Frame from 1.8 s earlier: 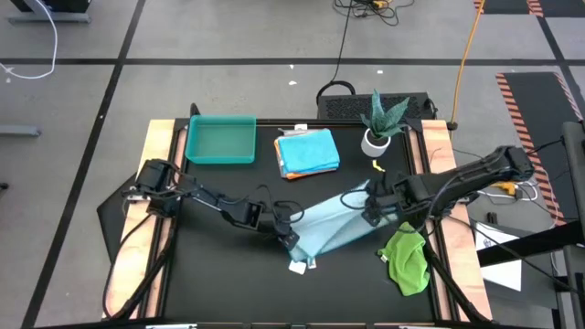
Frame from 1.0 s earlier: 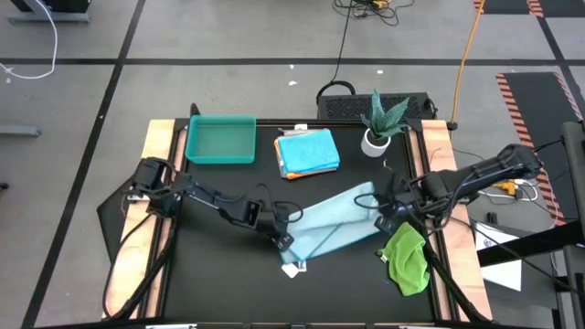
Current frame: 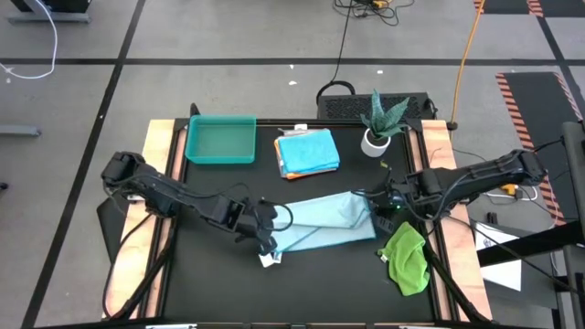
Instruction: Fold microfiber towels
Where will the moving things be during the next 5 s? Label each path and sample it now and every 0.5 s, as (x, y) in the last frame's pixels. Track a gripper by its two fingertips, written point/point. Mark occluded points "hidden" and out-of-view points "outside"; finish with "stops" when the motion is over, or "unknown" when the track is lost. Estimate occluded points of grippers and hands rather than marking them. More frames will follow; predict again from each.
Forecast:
robot's left gripper: (272, 225)/(272, 227) (272, 225)/(273, 225) (272, 223)/(273, 225) (272, 223)/(273, 225) (273, 220)/(274, 221) (273, 219)/(274, 221) (273, 219)/(274, 221) (273, 220)/(274, 221) (278, 245)/(279, 246) (277, 262)/(278, 264) (277, 249)/(277, 251)
robot's right gripper: (372, 215)/(373, 212) (370, 215)/(371, 207) (361, 220)/(361, 212) (362, 221)/(362, 213) (367, 215)/(367, 207) (365, 217)/(364, 209) (367, 223)/(366, 222) (368, 229)/(368, 228) (368, 232)/(368, 226) (367, 230)/(367, 223) (365, 228)/(366, 221)

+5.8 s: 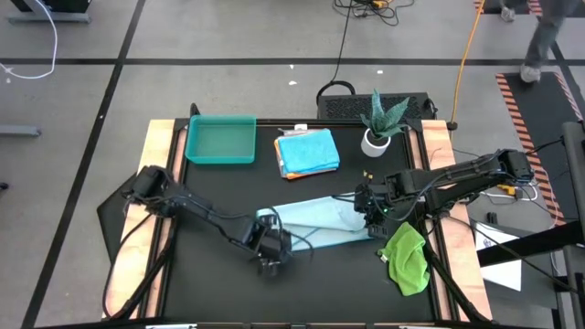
light blue microfiber towel: (316, 223) (316, 223) (316, 223) (316, 223) (316, 223) (315, 224) (312, 225) (310, 225) (310, 226) (306, 228) (303, 230)
robot's left gripper: (278, 244)/(277, 254) (280, 243)/(278, 253) (279, 246)/(276, 256) (280, 245)/(277, 255) (279, 247)/(279, 248) (274, 245)/(274, 246) (262, 248)/(261, 248) (262, 248)/(262, 248) (260, 249)/(260, 249) (252, 246)/(252, 251) (253, 232)/(257, 245)
robot's right gripper: (365, 227)/(365, 220) (365, 227)/(365, 220) (364, 227)/(364, 220) (363, 227)/(363, 220) (363, 227)/(363, 220) (363, 227)/(363, 220) (365, 227)/(366, 221) (364, 232)/(364, 232) (384, 242)/(384, 242) (376, 239)/(376, 239) (356, 235)/(356, 234)

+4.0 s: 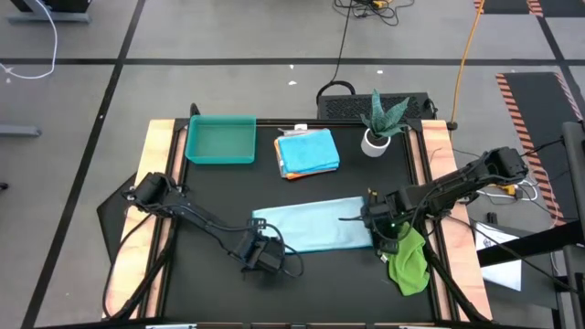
light blue microfiber towel: (310, 226) (306, 228) (303, 230) (303, 230) (323, 220) stops
robot's left gripper: (260, 249)/(260, 249) (252, 246)/(252, 251) (253, 232)/(257, 245) (256, 217)/(263, 228) (255, 216)/(263, 228) (254, 216)/(263, 225) (260, 212)/(268, 221) (259, 222)/(268, 229) (262, 217)/(270, 224) stops
robot's right gripper: (384, 242)/(384, 242) (376, 239)/(376, 239) (356, 235)/(356, 234) (348, 229)/(348, 229) (364, 209)/(364, 209) (359, 211)/(359, 211) (359, 213)/(359, 212) (359, 214)/(359, 211) (358, 207)/(359, 205) (362, 191)/(364, 189) (364, 185)/(366, 182)

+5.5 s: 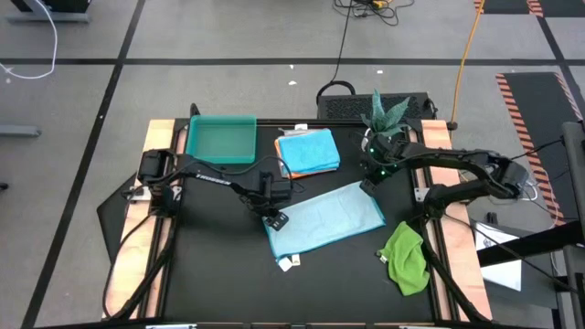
robot's left gripper: (262, 215)/(271, 223) (262, 216)/(271, 223) (270, 220)/(279, 229) (294, 210)/(303, 218) (288, 215)/(297, 224) (292, 204)/(299, 213) (308, 172)/(312, 183) (303, 164)/(306, 176) stops
robot's right gripper: (361, 185)/(364, 181) (360, 185)/(362, 183) (361, 185)/(361, 185) (361, 185)/(361, 185) (352, 196)/(352, 195) (369, 185)/(371, 182) (377, 196)/(381, 194) (384, 219)/(388, 218) (385, 228)/(389, 226) (381, 228)/(385, 226) (377, 230)/(381, 229)

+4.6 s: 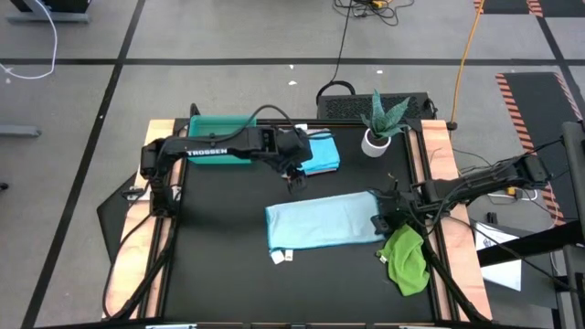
light blue microfiber towel: (325, 221) (325, 220) (325, 221) (323, 222) (315, 227) (310, 229) (305, 231) (305, 231) (300, 233) stops
robot's left gripper: (301, 167)/(306, 179) (301, 168)/(306, 179) (297, 176)/(300, 188) (273, 177)/(279, 190) (244, 181)/(253, 194) (241, 185)/(250, 197) (241, 184)/(250, 196) (242, 184)/(251, 196) (247, 180)/(257, 191) (266, 187)/(276, 197) (259, 187)/(269, 198)
robot's right gripper: (379, 232)/(382, 231) (378, 229)/(380, 228) (380, 226)/(380, 226) (378, 222)/(378, 222) (336, 220)/(336, 220) (305, 232)/(305, 232) (295, 243)/(295, 243) (294, 245)/(294, 244) (286, 246)/(285, 238) (321, 229)/(322, 222) (320, 230)/(323, 224)

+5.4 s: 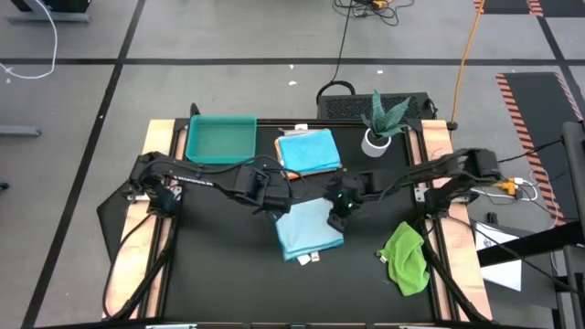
light blue microfiber towel: (308, 228) (309, 228) (309, 228) (309, 228) (309, 228) (309, 228) (305, 231) (303, 232) (302, 201) (300, 169) (307, 151)
robot's left gripper: (259, 188)/(269, 198) (266, 201)/(276, 210) (271, 210)/(280, 217) (271, 208)/(279, 216) (273, 206)/(282, 213) (273, 206)/(282, 214) (274, 206)/(282, 214) (275, 205)/(284, 213) (271, 200)/(280, 208) (265, 188)/(274, 196) (265, 190)/(274, 198)
robot's right gripper: (328, 221)/(330, 215) (331, 203)/(334, 197) (329, 197)/(332, 192) (329, 200)/(332, 196) (329, 200)/(332, 196) (327, 206)/(330, 202) (318, 207)/(321, 204) (317, 204)/(317, 204) (317, 194)/(317, 194) (306, 160)/(306, 160) (323, 130)/(323, 130)

